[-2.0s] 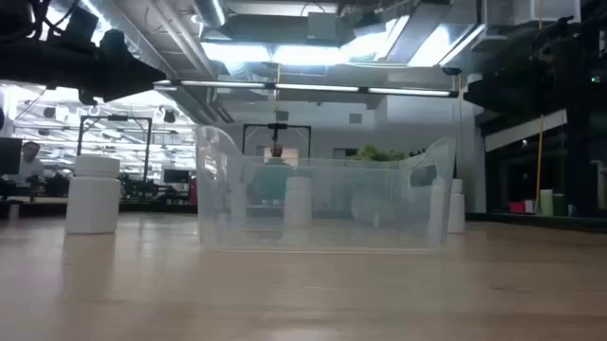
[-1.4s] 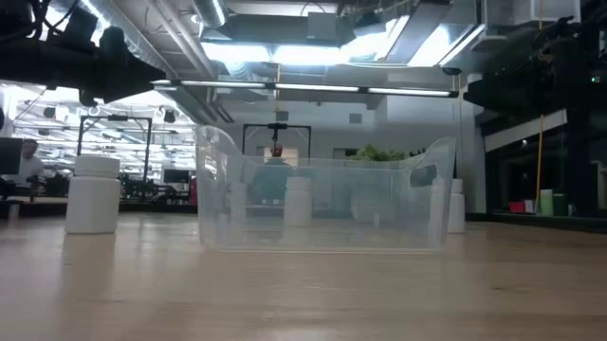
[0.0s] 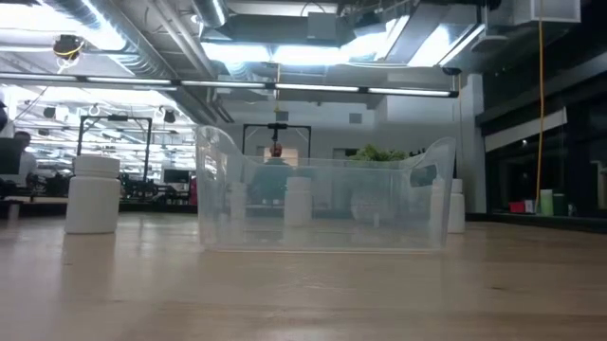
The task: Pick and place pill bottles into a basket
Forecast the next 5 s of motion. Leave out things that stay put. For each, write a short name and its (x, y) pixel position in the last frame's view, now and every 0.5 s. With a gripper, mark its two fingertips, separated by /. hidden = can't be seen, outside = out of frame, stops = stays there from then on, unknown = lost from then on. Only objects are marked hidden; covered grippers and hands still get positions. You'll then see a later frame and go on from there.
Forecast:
white pill bottle: (237, 201) (237, 201) (237, 201) (237, 201) (237, 201) (237, 201) (255, 153) (300, 33) (334, 2) (254, 36) (267, 95)
robot's left gripper: outside (243, 120)/(256, 118) (235, 139)/(253, 129) (231, 177)/(251, 171) (234, 193)/(253, 189) (234, 192)/(246, 191) (242, 178)/(249, 177) (290, 29)/(293, 14) outside (256, 34)/(249, 7) (253, 88)/(248, 70)
robot's right gripper: outside (436, 4)/(434, 20) (437, 8)/(435, 20) (437, 7)/(435, 21) (437, 7)/(435, 21) (437, 7)/(435, 21) (437, 7)/(435, 21) (437, 8)/(434, 20) (437, 9)/(434, 20) outside outside

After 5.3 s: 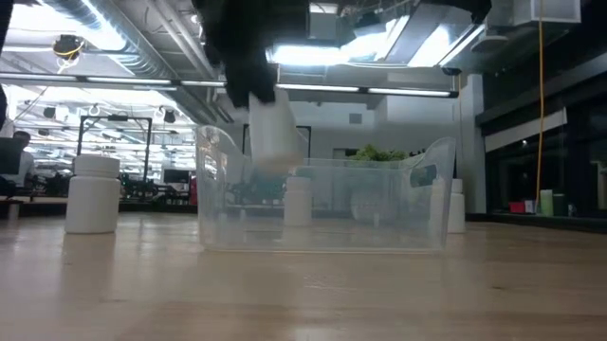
white pill bottle: (274, 131) (266, 170) (257, 195) (241, 194) stops
white pill bottle: (448, 206) (448, 206) (448, 206) (448, 206) (448, 206) (444, 206) (436, 207) (429, 209) (425, 215) stops
clear plastic basket: (324, 199) (324, 199) (320, 199) (293, 200) stops
robot's left gripper: (274, 125)/(270, 107) (269, 179)/(267, 170) (258, 182)/(256, 177) (267, 149)/(267, 135) (312, 26)/(328, 19) (311, 3)/outside (310, 10)/(331, 4) (310, 10)/(331, 4) (309, 10)/(330, 4) (312, 10)/(331, 4) (316, 9)/(330, 6)
robot's right gripper: outside outside outside/(431, 0) outside/(431, 0) (464, 24)/(452, 43) (472, 126)/(454, 141) (457, 172)/(438, 181) (438, 186)/(426, 189) (403, 179)/(418, 185) (434, 191)/(460, 195) (391, 151)/(426, 169)

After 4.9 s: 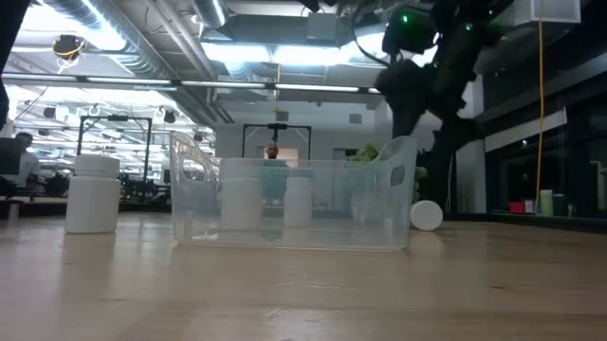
white pill bottle: (425, 215) (427, 216) (428, 216) (428, 216) (428, 216) (424, 216) (415, 204) (404, 142) (388, 78) (356, 19) (334, 16)
robot's left gripper: (317, 9)/(332, 4) (290, 7)/(305, 12) (267, 12)/(277, 10) (258, 10)/(266, 6) (260, 9)/(267, 4) (259, 9)/(267, 4) (262, 3)/outside (256, 4)/(265, 2) outside outside outside
robot's right gripper: (394, 154)/(428, 172) (386, 183)/(423, 194) (388, 158)/(427, 158) (396, 189)/(441, 190) (402, 207)/(450, 209) (414, 214)/(450, 215) (407, 223)/(431, 225) (392, 186)/(409, 188) (391, 75)/(404, 80) (349, 16)/(361, 21) (324, 20)/(334, 22)

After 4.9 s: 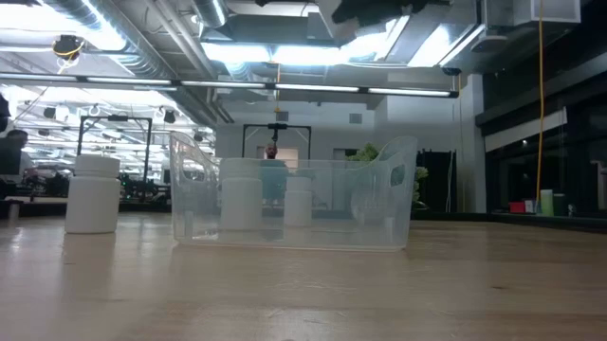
white pill bottle: (337, 17) (323, 11) (322, 8) (319, 2) (318, 2) (317, 3) (315, 6) (303, 19) (314, 21) (342, 65) (345, 75)
robot's left gripper: outside outside outside outside outside outside outside (296, 21)/(298, 13) (311, 8)/outside (346, 59)/(354, 46) (339, 67)/(349, 55)
robot's right gripper: (333, 20)/(343, 23) (315, 8)/(325, 12) (313, 2)/(324, 6) outside outside/(320, 1) outside/(320, 3) outside (350, 23)/(371, 22) (456, 7)/(469, 15) outside outside

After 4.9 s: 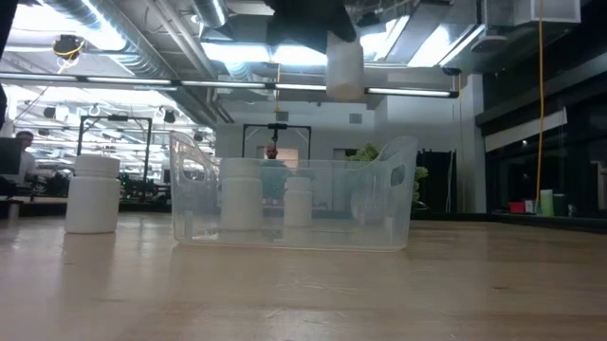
white pill bottle: (345, 64) (343, 117) (344, 167) (356, 192) (360, 197) (358, 198) stops
robot's left gripper: (341, 56)/(350, 42) (344, 112)/(353, 102) (347, 146)/(356, 140) (356, 180)/(365, 179) (360, 181)/(371, 179) (349, 172)/(365, 165) (351, 97)/(369, 83) (326, 15)/outside outside outside outside
robot's right gripper: outside outside outside outside outside outside outside outside (371, 6)/(370, 30) (320, 66)/(323, 90) (299, 122)/(306, 144)

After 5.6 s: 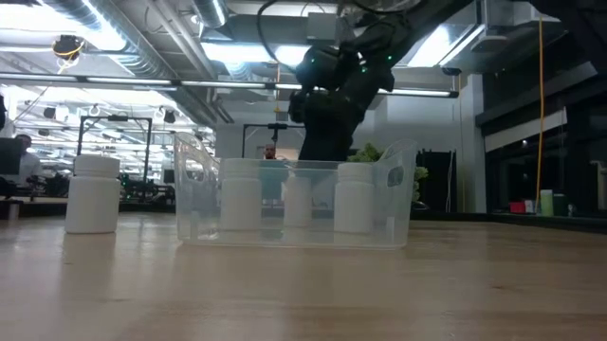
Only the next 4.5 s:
white pill bottle: (298, 202) (298, 202) (298, 202) (298, 200) (296, 153) (305, 107) (317, 65) (311, 74) (298, 118) (301, 165)
robot's right gripper: (297, 174)/(305, 188) (289, 185)/(298, 196) (291, 188)/(297, 195) (292, 188)/(295, 192) (289, 149)/(291, 153) (307, 50)/(307, 58) (323, 21)/(317, 31) (313, 53)/(309, 63) (289, 96)/(286, 105) (295, 167)/(292, 169)

